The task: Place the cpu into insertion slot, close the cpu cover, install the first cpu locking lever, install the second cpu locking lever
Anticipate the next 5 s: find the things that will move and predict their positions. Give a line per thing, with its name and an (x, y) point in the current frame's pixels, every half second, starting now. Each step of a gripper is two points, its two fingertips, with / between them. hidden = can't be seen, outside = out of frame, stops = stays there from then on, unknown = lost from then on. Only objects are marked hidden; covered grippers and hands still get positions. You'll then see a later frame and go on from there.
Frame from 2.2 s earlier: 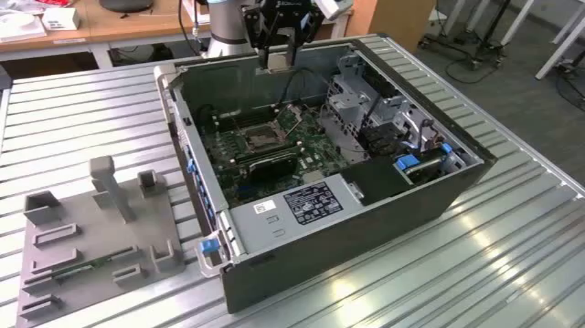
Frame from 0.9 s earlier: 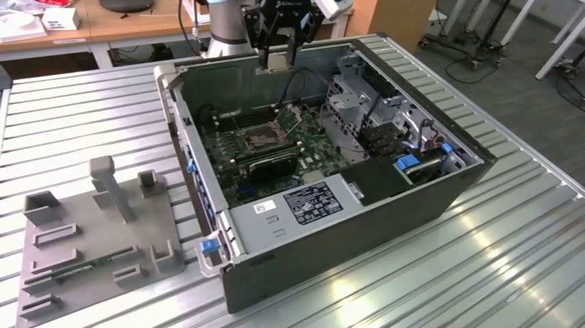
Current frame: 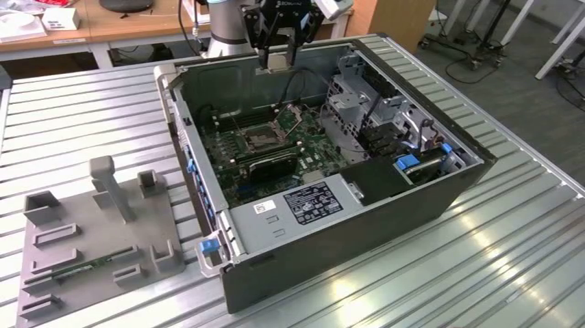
silver cpu chip: (278, 63) (278, 63) (278, 65) (277, 69) (277, 71) (277, 72) (277, 73) stops
gripper: (288, 67)/(266, 71) (288, 67)/(266, 71) (288, 70)/(266, 73) (288, 73)/(266, 77) (287, 75)/(266, 78) (287, 75)/(265, 79) stops

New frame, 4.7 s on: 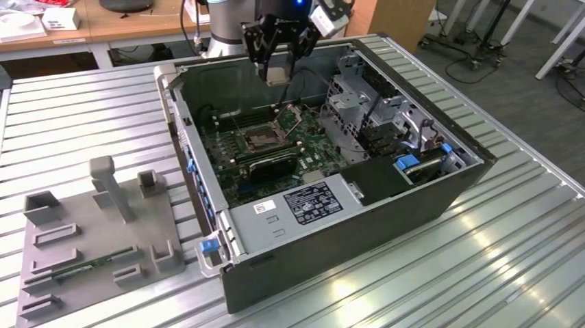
silver cpu chip: (276, 77) (276, 78) (276, 80) (276, 80) (276, 80) (275, 82) (275, 84) (274, 88) (273, 92) (272, 96) (271, 100)
gripper: (287, 79)/(265, 82) (287, 80)/(265, 84) (287, 82)/(265, 86) (287, 83)/(265, 86) (287, 83)/(265, 86) (286, 84)/(265, 87) (286, 86)/(265, 90) (285, 90)/(264, 94) (285, 94)/(264, 97) (284, 97)/(263, 101) (282, 101)/(261, 105)

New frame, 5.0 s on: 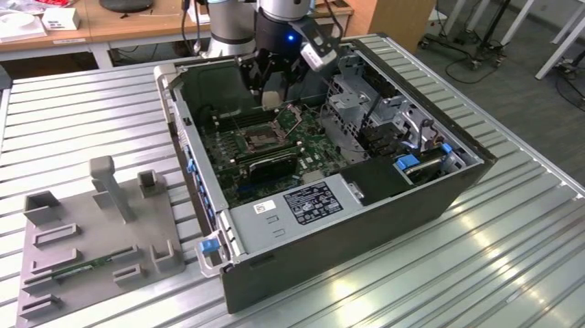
gripper: (282, 101)/(261, 105) (279, 104)/(259, 108) (278, 108)/(258, 112) (278, 110)/(258, 114) (278, 110)/(258, 114) (279, 110)/(258, 113) (280, 111)/(259, 113) (281, 112)/(259, 113) stops

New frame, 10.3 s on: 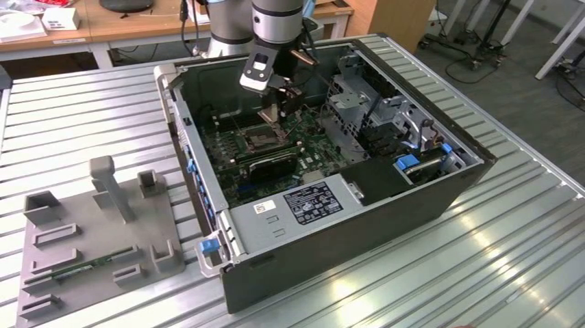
silver cpu chip: (271, 114) (271, 114) (271, 115) (271, 115) (271, 115) (268, 117) (266, 119) (265, 121) stops
gripper: (283, 124)/(270, 112) (283, 125)/(271, 112) (283, 125)/(272, 112) (282, 127)/(273, 113) (281, 127)/(273, 113) (279, 127)/(270, 113) (275, 129)/(267, 115) (273, 131)/(266, 117) stops

